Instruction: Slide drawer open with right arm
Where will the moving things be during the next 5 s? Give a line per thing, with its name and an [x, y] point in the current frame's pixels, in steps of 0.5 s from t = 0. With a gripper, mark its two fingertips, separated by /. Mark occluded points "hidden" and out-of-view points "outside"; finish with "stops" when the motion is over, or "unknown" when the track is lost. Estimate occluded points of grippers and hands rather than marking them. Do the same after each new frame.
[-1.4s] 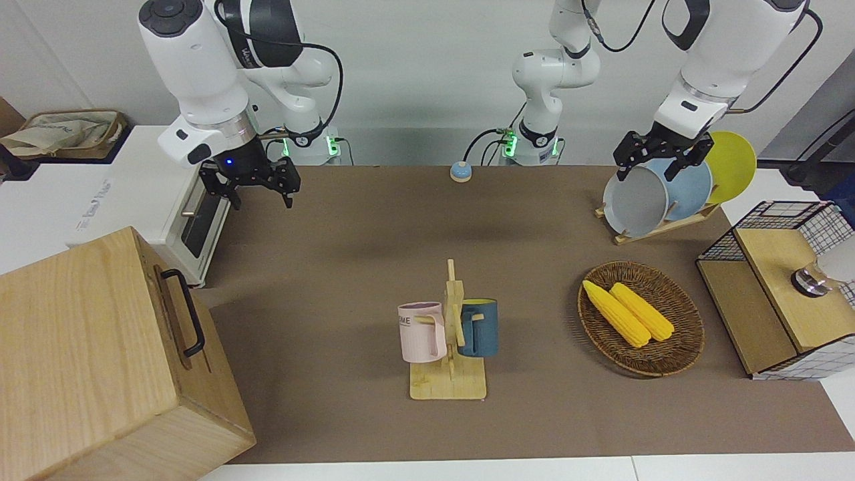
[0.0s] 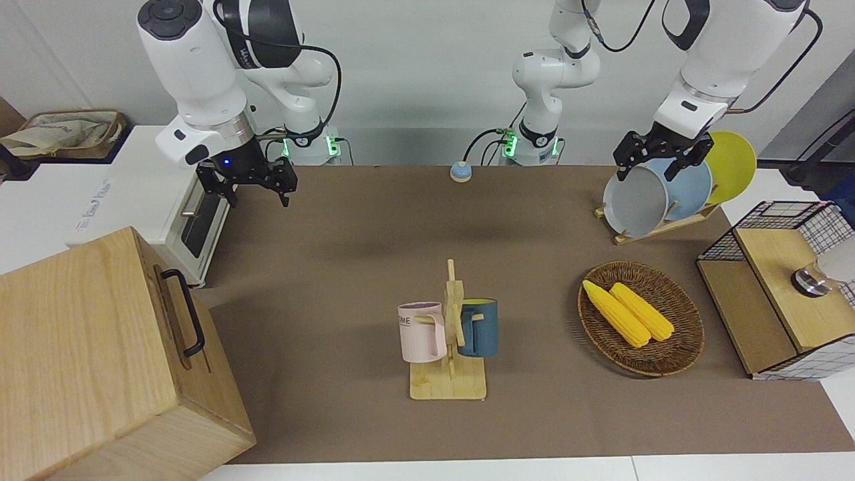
wooden drawer with black handle: [101, 363] [101, 363] [101, 363] [101, 363] [101, 363] [101, 363] [101, 363] [101, 363] [101, 363] [126, 352] [191, 321]
small green packet: hidden hidden hidden hidden hidden hidden hidden hidden hidden [163, 309] [228, 279]
robot's right gripper: [238, 204]/[285, 203] [226, 201]/[277, 207] [213, 216]/[262, 229] [210, 233]/[254, 251] [208, 263]/[244, 283] [186, 296]/[216, 317] [184, 309]/[209, 329] [183, 322]/[194, 331] [183, 325]/[188, 329] [205, 315]/[209, 319] [273, 281]/[276, 286]

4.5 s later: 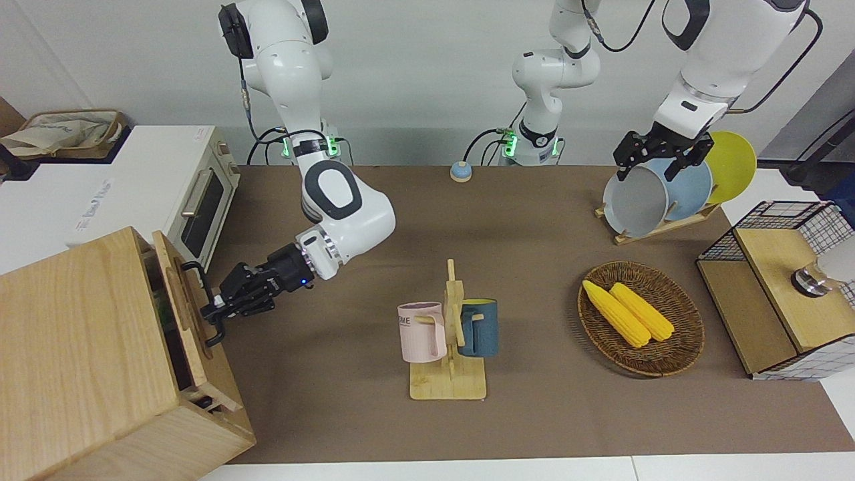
wooden drawer with black handle: [122, 354] [187, 323] [232, 301] [241, 297] stops
small green packet: [159, 311] [224, 281] [270, 261] [279, 257] stops
robot's right gripper: [201, 317]/[205, 321] [267, 284]/[270, 289] [318, 259]/[321, 263] [327, 254]/[329, 259] [327, 252]/[331, 261] [331, 236]/[340, 262] [350, 226]/[358, 251] [359, 212]/[378, 235] [345, 191]/[383, 208] [309, 181]/[357, 188] [270, 186]/[320, 185]

